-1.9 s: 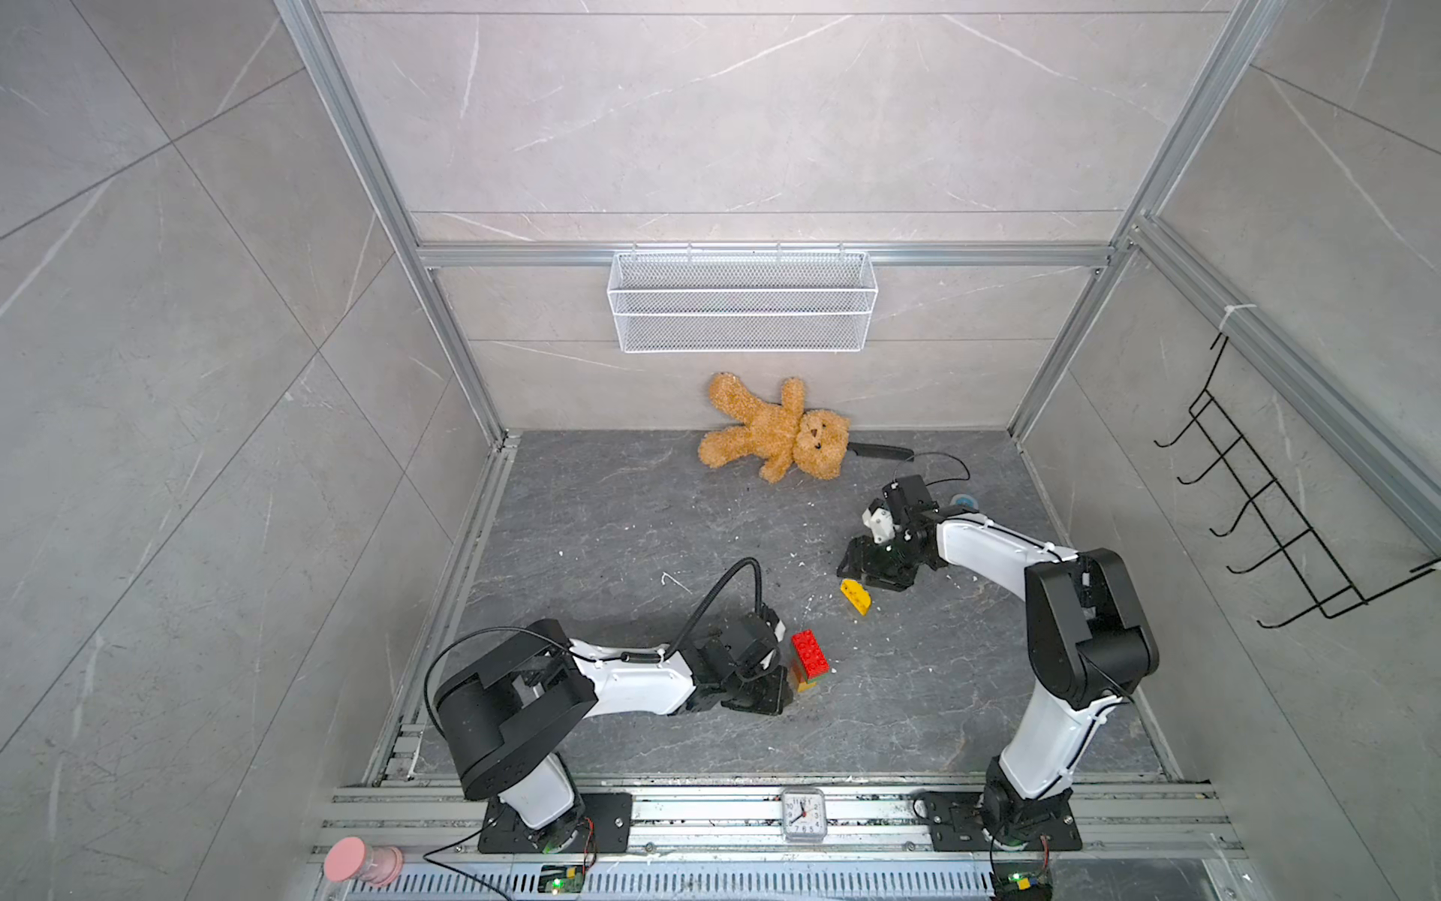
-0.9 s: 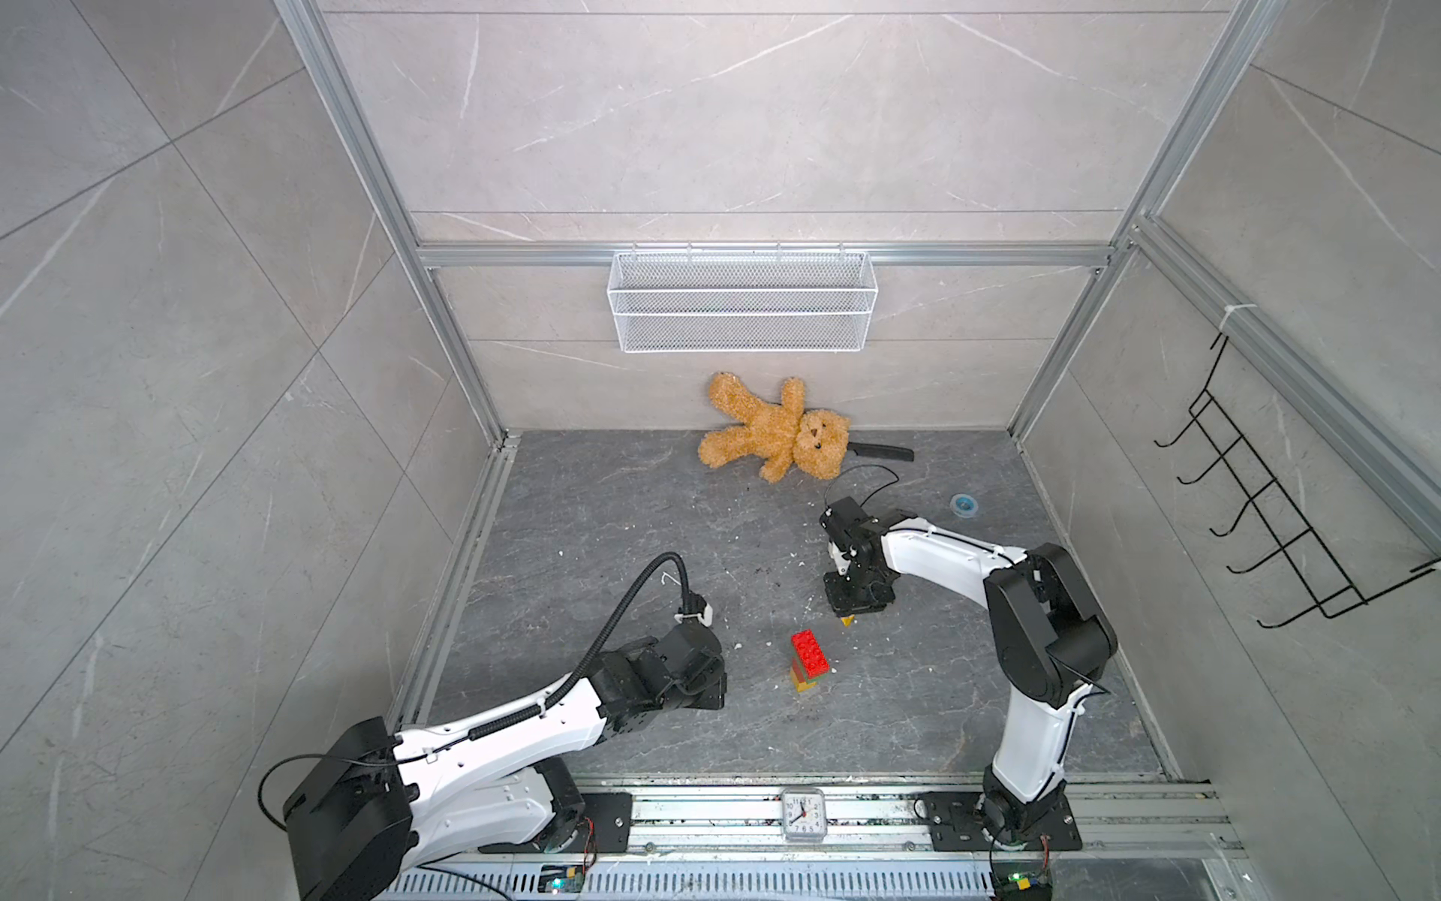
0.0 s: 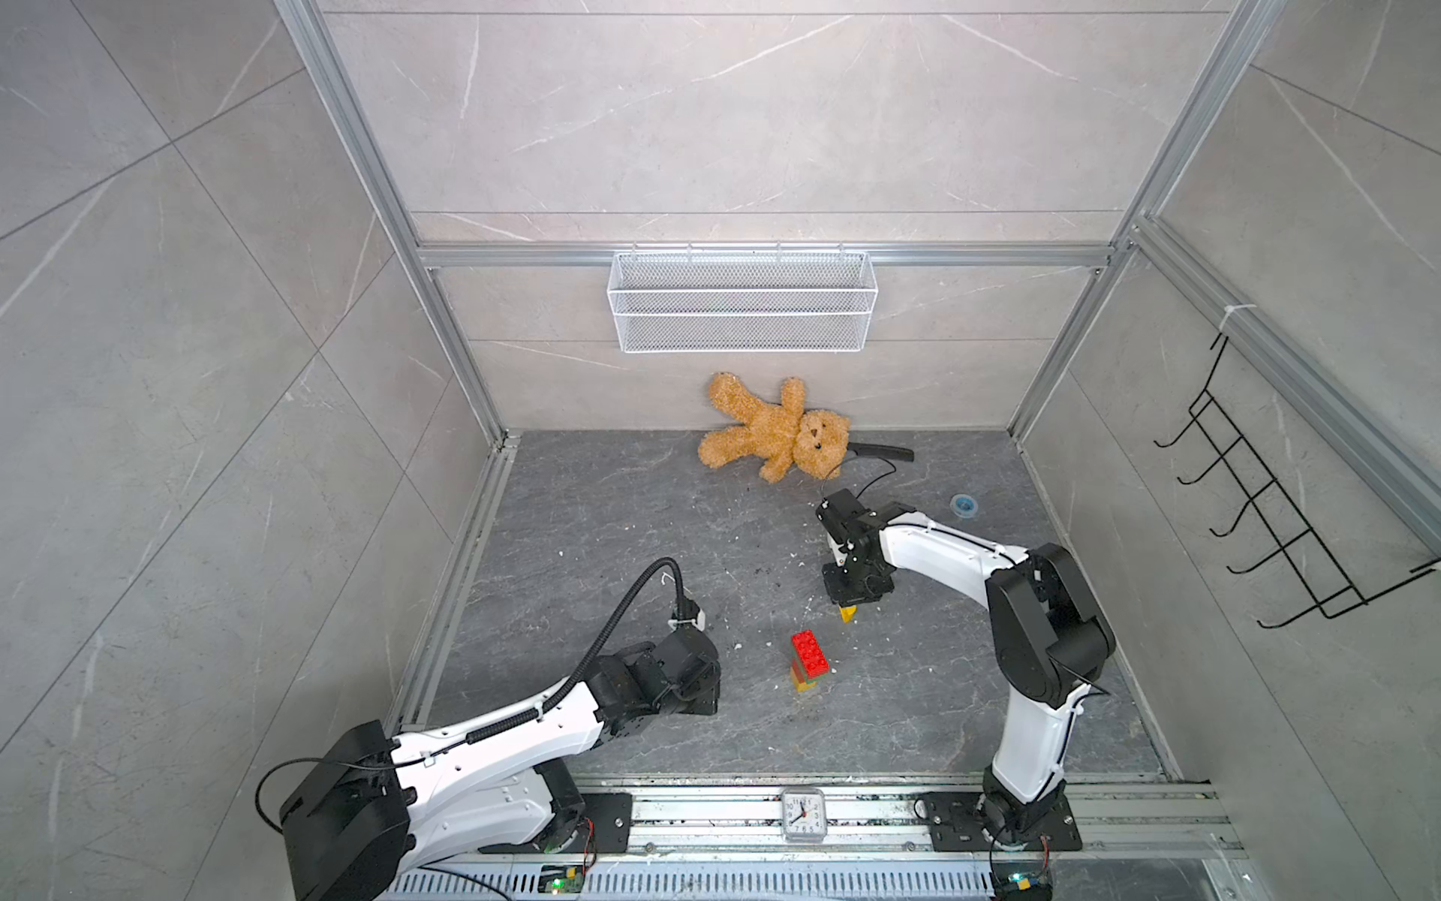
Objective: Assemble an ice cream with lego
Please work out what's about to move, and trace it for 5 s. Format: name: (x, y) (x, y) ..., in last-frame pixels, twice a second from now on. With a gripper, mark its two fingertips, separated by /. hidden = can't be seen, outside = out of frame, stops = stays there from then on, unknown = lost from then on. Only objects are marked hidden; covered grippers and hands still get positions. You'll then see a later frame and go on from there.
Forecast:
yellow rounded lego brick: (847, 606) (892, 604) (885, 606) (878, 609) (878, 611) (884, 612) (898, 603) stops
robot's left gripper: (703, 680)/(713, 680) (703, 680)/(713, 681) (702, 679)/(711, 680) (698, 680)/(708, 681) (686, 658)/(704, 655) stops
robot's right gripper: (841, 601)/(854, 599) (891, 598)/(902, 594) (888, 606)/(903, 597) (861, 606)/(888, 596) (862, 613)/(887, 607) (866, 617)/(885, 614) (893, 594)/(905, 590) (914, 606)/(925, 600) (893, 618)/(918, 602) (894, 594)/(926, 591) (892, 595)/(920, 591)

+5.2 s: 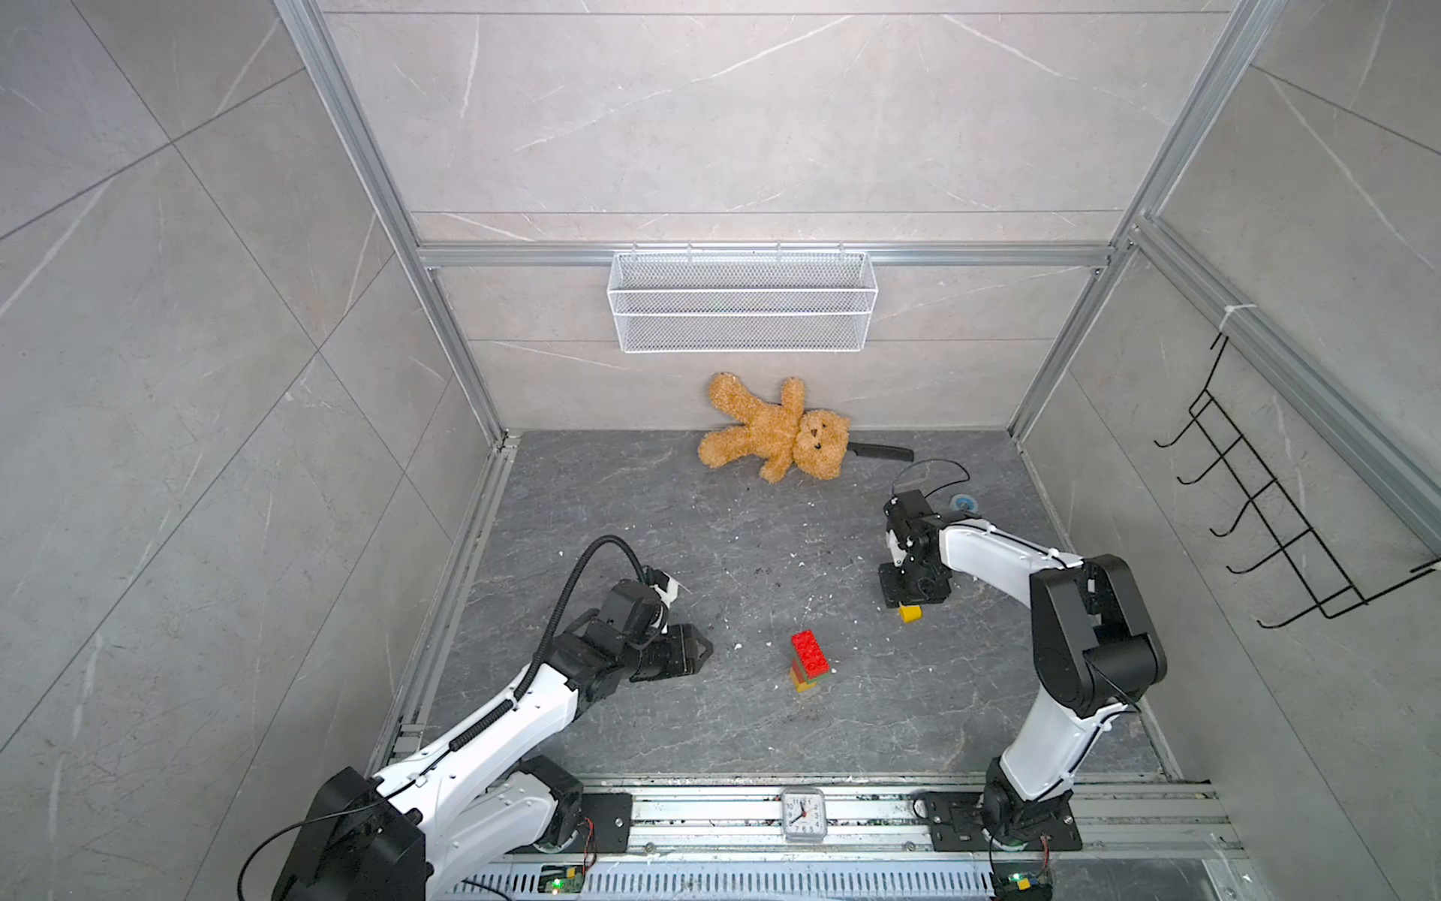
yellow rounded lego brick: (910, 604) (905, 606) (905, 606) (907, 601) hidden hidden hidden (813, 652) stops
robot's left gripper: (687, 654)/(711, 649) (687, 654)/(711, 650) (686, 655)/(711, 650) (689, 653)/(714, 649) (719, 631)/(742, 629) stops
robot's right gripper: (888, 602)/(915, 599) (890, 609)/(912, 607) (893, 608)/(912, 607) (897, 602)/(914, 600) (836, 612)/(854, 605) (806, 652)/(824, 642) (806, 652)/(824, 643) (804, 655)/(822, 646) (804, 655)/(822, 647) (803, 656)/(821, 647) (803, 664)/(833, 651)

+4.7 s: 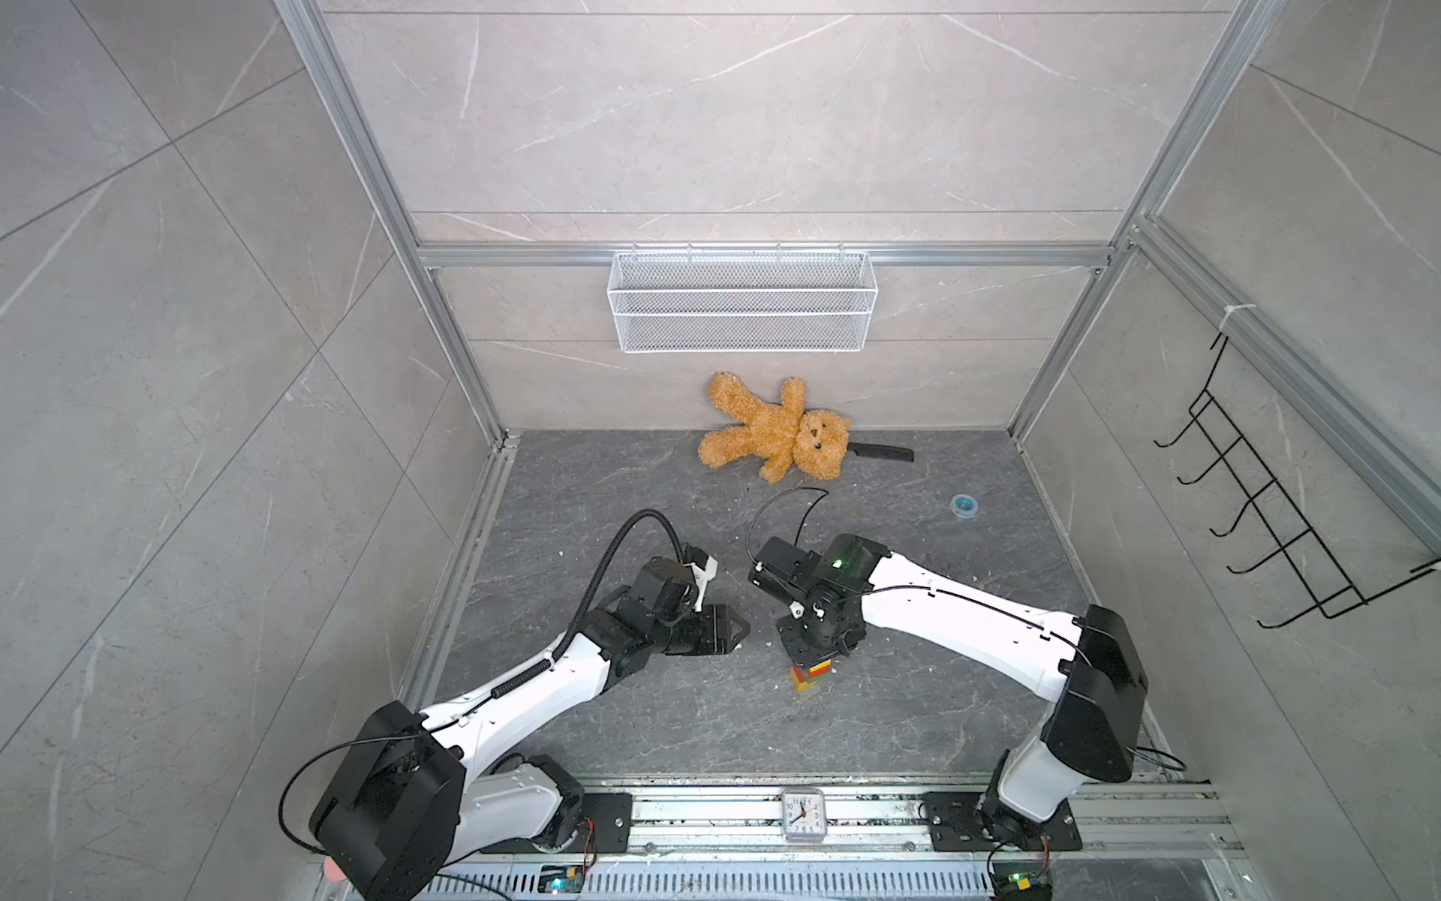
robot's left gripper: (726, 631)/(749, 630) (725, 631)/(749, 630) (732, 638)/(756, 638) (741, 643)/(765, 642) (749, 638)/(773, 638) (757, 638)/(782, 639) (767, 638)/(791, 640) (759, 633)/(783, 635) (759, 635)/(783, 637) (760, 636)/(785, 639) (772, 631)/(796, 634)

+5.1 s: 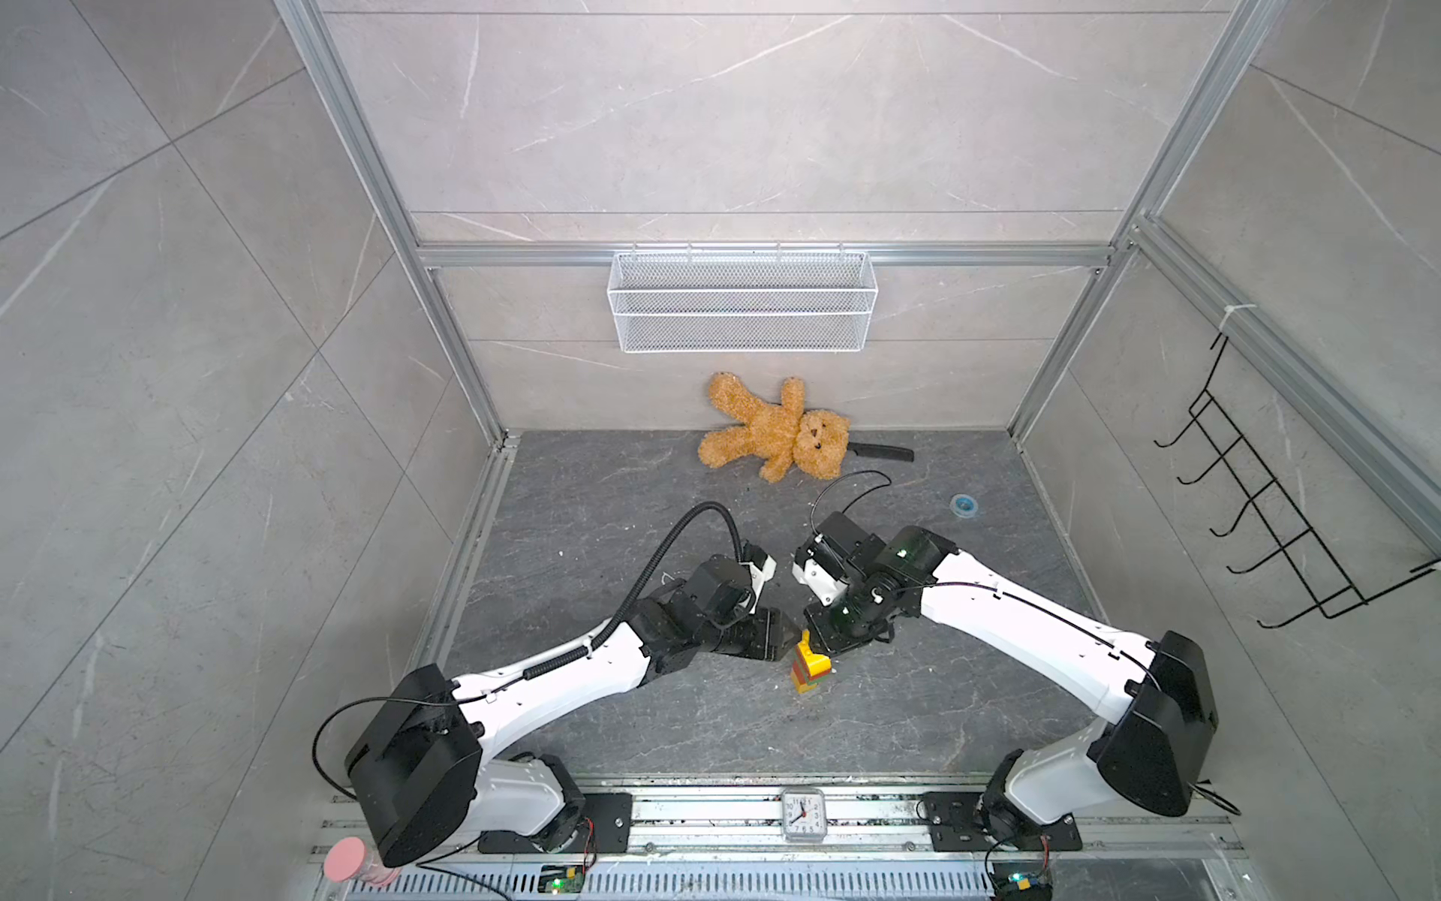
robot's left gripper: (776, 634)/(801, 637) (783, 641)/(808, 645) (786, 642)/(811, 646) (796, 641)/(811, 644) (791, 644)/(808, 647) (776, 644)/(795, 647) (757, 631)/(777, 635) (740, 632)/(761, 635) (734, 634)/(755, 637) (730, 632)/(751, 635) (716, 628)/(737, 631)
robot's right gripper: (813, 649)/(824, 645) (816, 648)/(823, 646) (816, 650)/(822, 648) (819, 648)/(824, 647) (817, 648)/(828, 645) (821, 648)/(834, 644) (816, 644)/(830, 640) (815, 649)/(828, 645) (818, 641)/(836, 635) (827, 663)/(857, 646) (803, 687)/(837, 665)

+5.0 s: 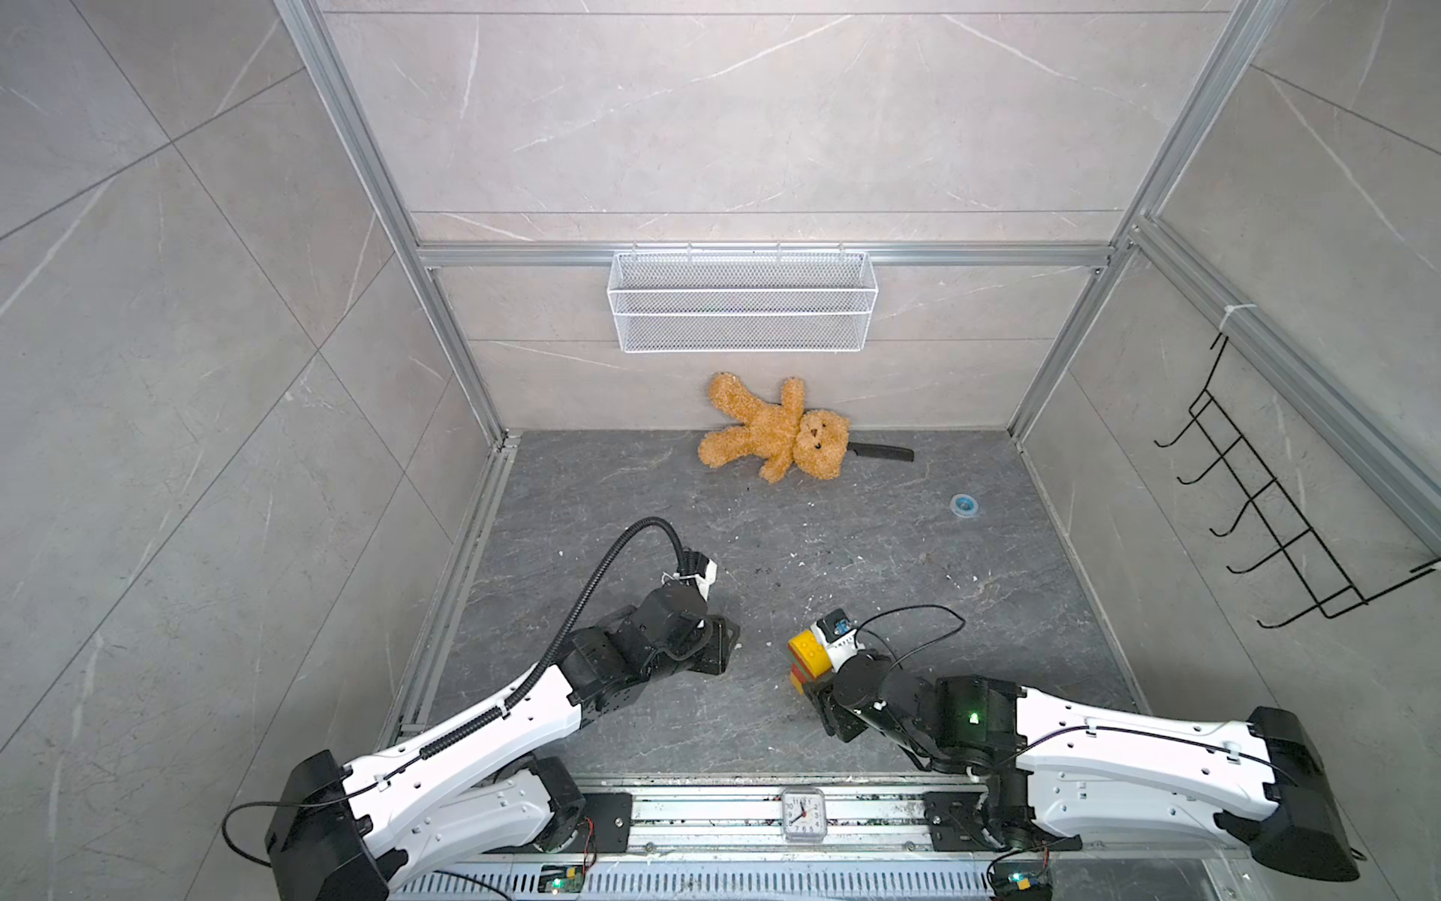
yellow rounded lego brick: (808, 651) (811, 653) (811, 647) (822, 641) (819, 629) (790, 624) stops
red, green and yellow lego stack: (808, 660) (808, 664) (806, 662) (808, 660) (792, 651) (761, 649) (754, 645) (755, 643) (760, 646) stops
robot's left gripper: (716, 628)/(737, 631) (714, 630)/(736, 633) (713, 630)/(735, 633) (713, 630)/(735, 633) (708, 629)/(730, 632) (695, 622)/(717, 623) (697, 624)/(719, 624) (687, 629)/(708, 628) (684, 630)/(705, 629) (625, 607)/(666, 601) (529, 589)/(578, 579)
robot's right gripper: (804, 688)/(838, 666) (796, 682)/(823, 666) (803, 673)/(823, 664) (809, 669)/(828, 663) (808, 651)/(822, 650) (775, 646)/(785, 648) (773, 639)/(783, 644) (773, 633)/(786, 641) (778, 637)/(793, 651) (830, 607)/(856, 620) (940, 552)/(991, 568)

